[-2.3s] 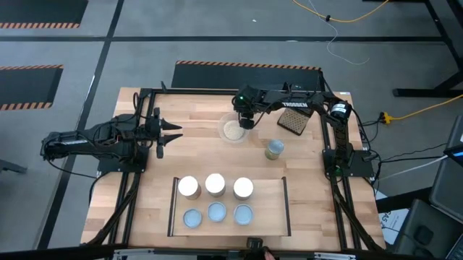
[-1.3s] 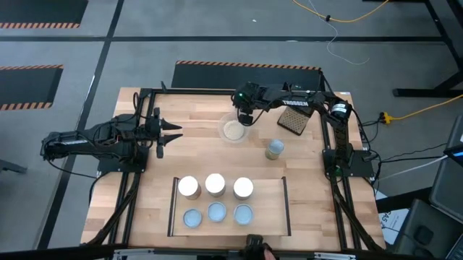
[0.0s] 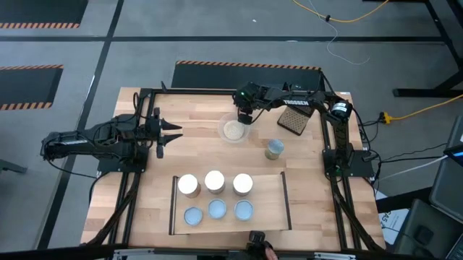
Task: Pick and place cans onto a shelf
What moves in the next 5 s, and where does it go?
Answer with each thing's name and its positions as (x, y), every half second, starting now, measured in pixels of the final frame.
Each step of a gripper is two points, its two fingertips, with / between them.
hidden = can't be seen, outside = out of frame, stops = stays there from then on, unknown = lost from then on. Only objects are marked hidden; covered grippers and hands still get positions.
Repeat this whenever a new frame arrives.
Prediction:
robot's right gripper: (242, 107)/(243, 103) (241, 108)/(242, 105) (241, 108)/(242, 104) (253, 110)/(254, 106) (251, 118)/(252, 114) (246, 107)/(248, 104) (246, 103)/(247, 100) (243, 107)/(244, 103) (242, 109)/(243, 105) (243, 108)/(243, 107) (250, 112)/(250, 111)

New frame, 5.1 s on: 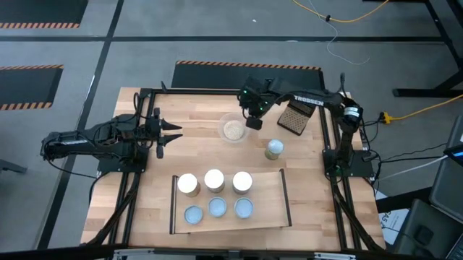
robot's right gripper: (251, 114)/(251, 113) (259, 134)/(259, 133) (268, 168)/(269, 167) (265, 190)/(266, 189) (262, 209)/(262, 208) stops

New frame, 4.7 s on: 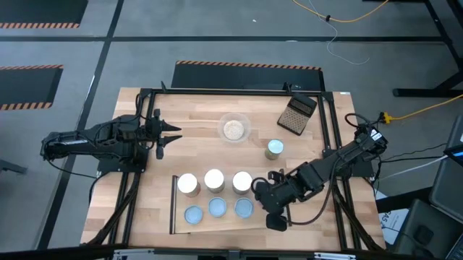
robot's right gripper: (264, 210)/(264, 206) (267, 200)/(266, 195) (268, 193)/(267, 189) (264, 191)/(264, 187) (265, 193)/(264, 189) (264, 194)/(263, 190) (264, 193)/(264, 192) (270, 203)/(270, 202) (272, 199)/(273, 198) (275, 196)/(275, 196) (276, 197)/(277, 196)

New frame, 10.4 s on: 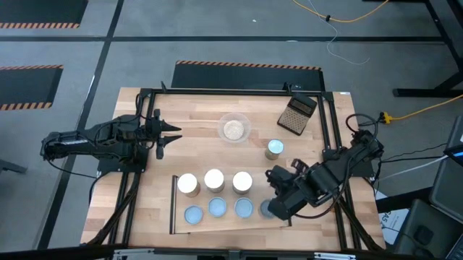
green can with blue lid: (273, 149) (273, 149) (273, 149) (273, 149) (273, 149) (273, 149) (273, 149) (273, 149) (273, 149) (272, 144) (267, 137)
robot's left gripper: (182, 130)/(183, 136) (186, 126)/(187, 132) (202, 127)/(203, 133) (208, 129)/(208, 134) stops
robot's right gripper: (277, 190)/(278, 188) (289, 160)/(290, 157) (291, 140)/(291, 138) (291, 129)/(294, 123) (285, 147)/(284, 141) (282, 152)/(280, 146) (281, 155)/(279, 149) (280, 155)/(278, 151) (279, 153)/(279, 152) (277, 148)/(277, 148) (275, 139)/(275, 139)

